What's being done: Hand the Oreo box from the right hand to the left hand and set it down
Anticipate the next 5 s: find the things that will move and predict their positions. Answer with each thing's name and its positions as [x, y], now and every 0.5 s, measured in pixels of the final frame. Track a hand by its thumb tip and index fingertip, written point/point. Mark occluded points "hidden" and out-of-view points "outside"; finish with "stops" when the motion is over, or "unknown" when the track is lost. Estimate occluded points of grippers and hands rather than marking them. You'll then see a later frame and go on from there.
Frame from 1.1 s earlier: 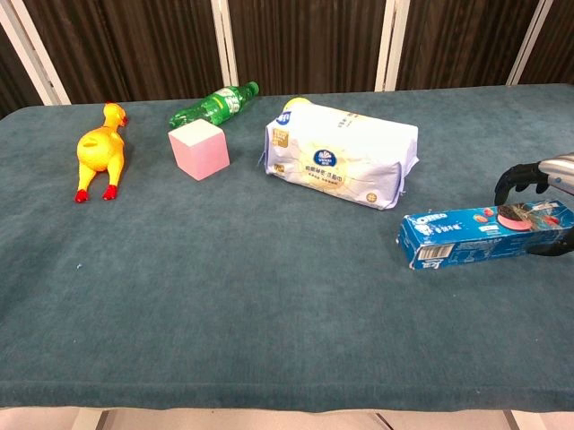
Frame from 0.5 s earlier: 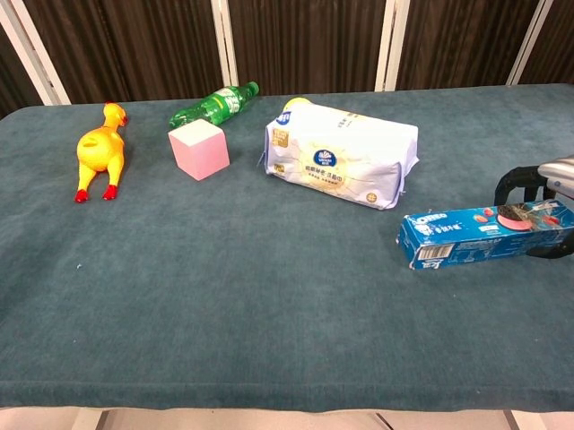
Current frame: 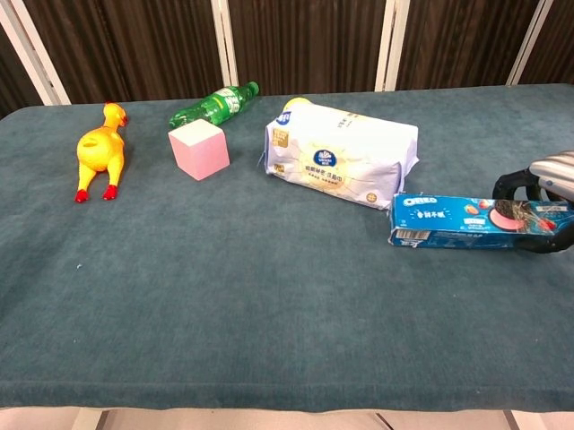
blue Oreo box: [484, 222] [434, 207] [297, 211] [196, 226] [173, 223] [167, 208] [165, 204] [158, 196] [119, 183] [51, 172] [37, 213]
left robot hand: outside outside outside [18, 244]/[82, 126] [86, 279]/[153, 161] [127, 245]/[169, 179] [123, 234]/[156, 173] [116, 230]/[144, 169] [80, 214]/[105, 157] [17, 200]/[35, 147] [0, 244]/[19, 176]
right robot hand: [515, 243]/[496, 202] [471, 233]/[452, 185] [347, 227]/[321, 178] [257, 242]/[231, 191] [234, 239]/[211, 188] [229, 234]/[208, 183] [229, 228]/[207, 175] [232, 206]/[199, 120] [321, 193]/[266, 49] [507, 205]/[467, 64] [572, 230]/[561, 107]

